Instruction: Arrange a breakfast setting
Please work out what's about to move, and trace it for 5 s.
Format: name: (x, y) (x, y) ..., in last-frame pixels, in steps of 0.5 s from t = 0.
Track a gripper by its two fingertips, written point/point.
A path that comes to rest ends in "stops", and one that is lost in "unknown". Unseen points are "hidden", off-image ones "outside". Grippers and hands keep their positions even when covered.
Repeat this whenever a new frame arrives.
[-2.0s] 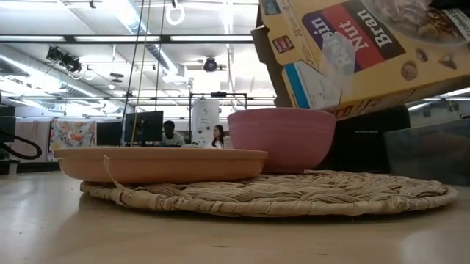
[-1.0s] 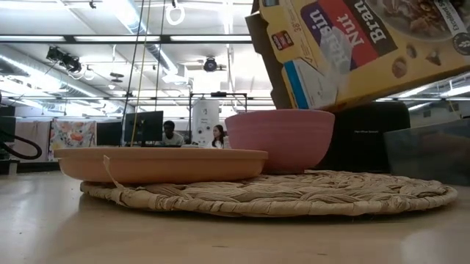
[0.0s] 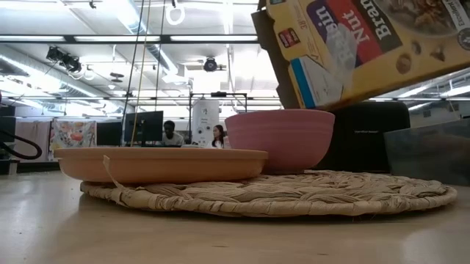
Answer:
yellow cereal box: (372, 24) (370, 18) (369, 17) (368, 15) (366, 18) (363, 22) (362, 24) (361, 25) (365, 19) (370, 12) (375, 4)
robot's right gripper: outside/(403, 11) outside/(402, 6) outside/(402, 4) outside/(399, 5) outside/(399, 9) outside/(391, 12) outside/(383, 10) outside/(385, 12) outside/(397, 9) outside outside

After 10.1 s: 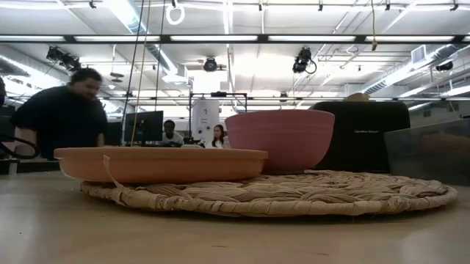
yellow cereal box: hidden (210, 0) (157, 41) (133, 89) (110, 103) (102, 103) (104, 103) stops
robot's left gripper: outside outside (152, 28)/(163, 28) (127, 78)/(141, 80) (105, 94)/(120, 96) (89, 90)/(116, 91) (94, 82)/(119, 79) (85, 55)/(110, 48) (93, 14)/outside outside outside
robot's right gripper: outside outside outside outside outside outside outside outside (339, 32)/(341, 40) (355, 92)/(354, 91) (358, 105)/(356, 104)

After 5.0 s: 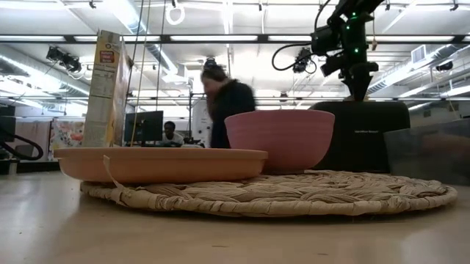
bagel half: (357, 110) (349, 82) (341, 56) hidden hidden hidden hidden hidden (178, 27) (155, 84) (155, 125)
robot's left gripper: outside outside outside outside outside outside outside outside (165, 4)/outside (164, 92)/(167, 82) (150, 131)/(154, 120)
robot's right gripper: (358, 105)/(356, 104) (356, 83)/(355, 83) (329, 11)/(329, 12) outside outside outside outside outside outside outside outside

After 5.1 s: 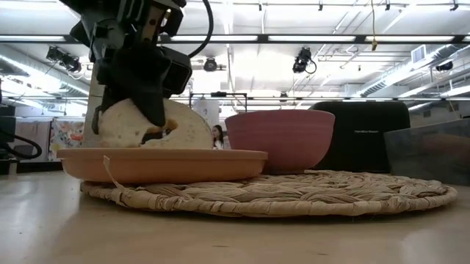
orange plate: (162, 165) (162, 165) (162, 165) (159, 165) (153, 164) stops
robot's left gripper: (152, 132)/(157, 121) (144, 128)/(156, 99) (144, 72)/(153, 36) (145, 55)/(153, 17) (154, 61)/(162, 25) (217, 25)/outside (215, 10)/outside outside outside (211, 3)/outside outside
robot's right gripper: outside outside/(336, 9) (360, 127)/(338, 129) (327, 134)/(309, 135) (350, 106)/(333, 112) outside outside outside stops

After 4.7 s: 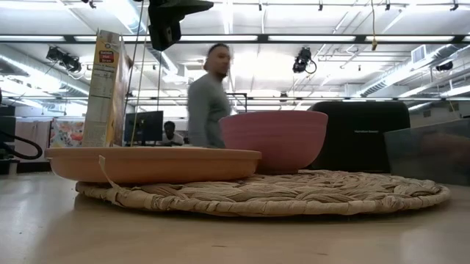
robot's left gripper: (211, 3)/outside outside outside outside outside outside outside outside outside outside outside

